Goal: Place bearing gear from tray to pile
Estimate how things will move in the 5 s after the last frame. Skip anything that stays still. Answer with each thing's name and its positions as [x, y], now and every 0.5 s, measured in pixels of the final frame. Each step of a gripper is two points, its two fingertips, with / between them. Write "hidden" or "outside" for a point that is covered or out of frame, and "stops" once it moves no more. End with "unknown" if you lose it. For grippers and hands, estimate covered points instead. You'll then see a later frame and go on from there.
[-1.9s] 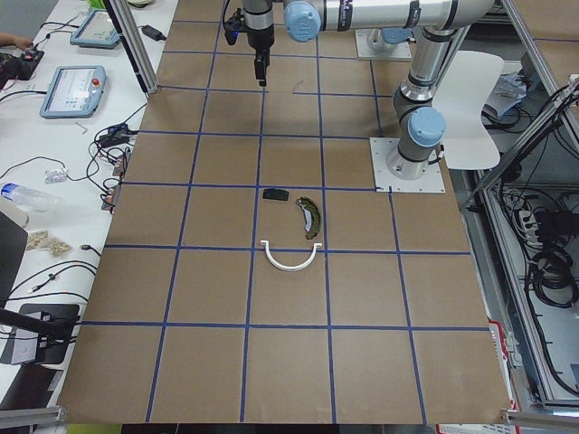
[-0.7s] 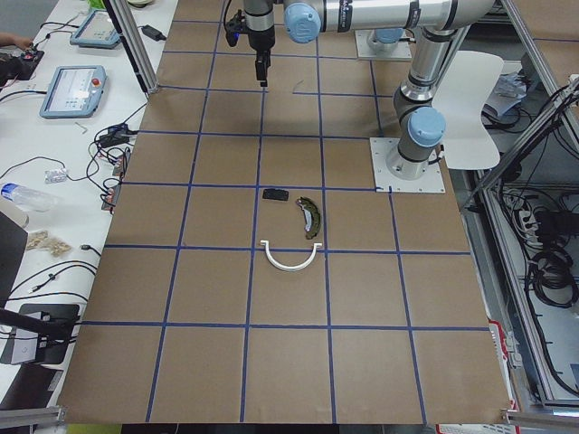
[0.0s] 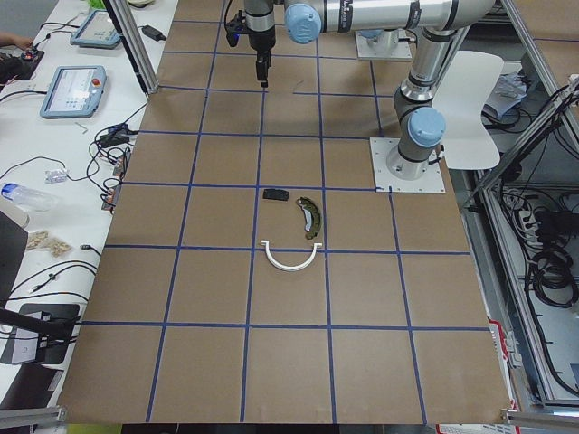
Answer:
robot's right gripper: outside outside outside outside outside outside outside outside outside outside [249, 40]/[249, 38]

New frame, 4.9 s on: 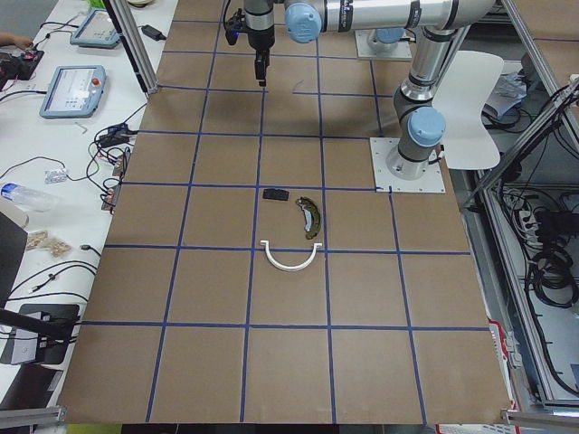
robot's left gripper: [263, 87]/[266, 68] [263, 87]/[266, 68] [260, 85]/[264, 66] [253, 91]/[257, 72] [249, 93]/[252, 75] [245, 90]/[248, 73] [247, 93]/[250, 76] [247, 100]/[251, 85] [251, 103]/[255, 89] [253, 105]/[256, 94] [255, 103]/[256, 99]
robot's right gripper: [250, 27]/[250, 25] [254, 73]/[254, 70] [259, 88]/[259, 83] [248, 69]/[249, 58] [245, 25]/[251, 15] outside outside outside outside stops

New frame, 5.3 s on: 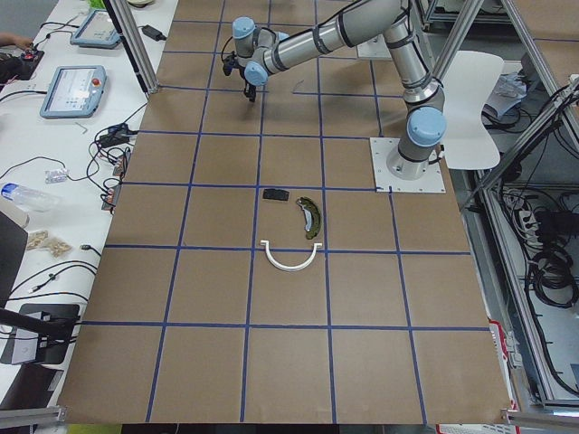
small black bearing gear: [252, 99] [249, 121] [246, 144] [243, 167] [254, 182] [266, 197] [276, 210] stops
robot's left gripper: [252, 102]/[253, 98] [235, 104]/[236, 100] [226, 126]/[228, 121] [243, 167]/[243, 161] [260, 193]/[260, 188] [274, 209]/[274, 203] [279, 212]/[279, 206] [279, 214]/[279, 207] [274, 216]/[275, 199] [243, 184]/[242, 163] [230, 129]/[231, 111]
robot's right gripper: outside outside [269, 26]/[271, 23] [270, 73]/[273, 70] [268, 87]/[272, 84] [255, 79]/[266, 71] [245, 40]/[256, 31] [256, 1]/outside outside outside outside

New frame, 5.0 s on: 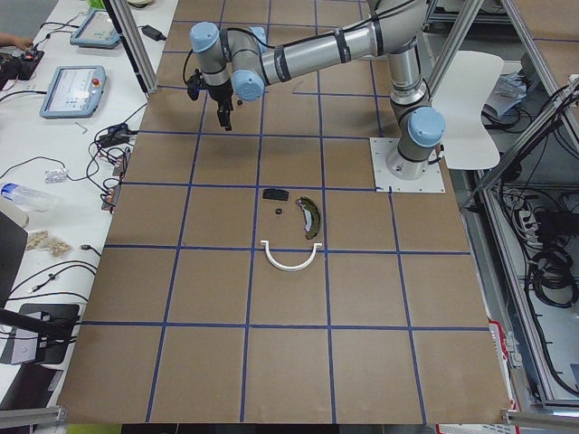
small black bearing gear: [240, 102] [240, 102] [240, 102] [240, 102] [240, 104] [241, 106] [230, 112] [231, 137] [240, 175] [263, 209] [272, 216]
robot's left gripper: [230, 129]/[231, 110] [229, 106]/[231, 89] [236, 106]/[236, 90] [239, 110]/[239, 94] [241, 110]/[239, 96] [241, 109]/[241, 106] [233, 111]/[232, 109] [224, 133]/[224, 130] [241, 177]/[241, 174] [268, 211]/[268, 207] [280, 221]/[280, 218]

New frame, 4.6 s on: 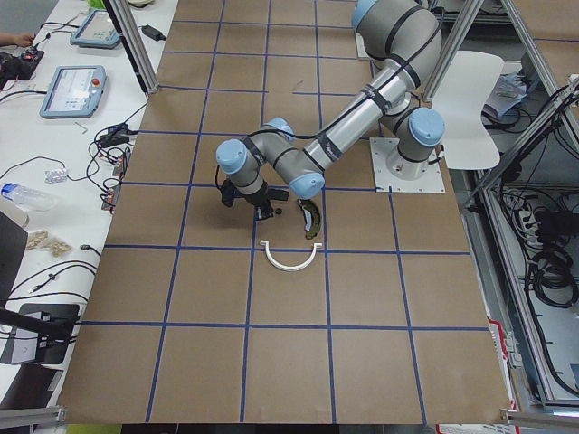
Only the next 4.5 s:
small black bearing gear: [268, 215] [272, 216] [277, 217] stops
robot's left gripper: [272, 216]/[272, 213] [281, 221]/[281, 217] [285, 218]/[285, 214] [282, 220]/[283, 216] [280, 221]/[281, 213] [276, 222]/[277, 205] [258, 199]/[259, 177] [244, 136]/[246, 115] [254, 86]/[257, 68] [272, 84]/[275, 67]

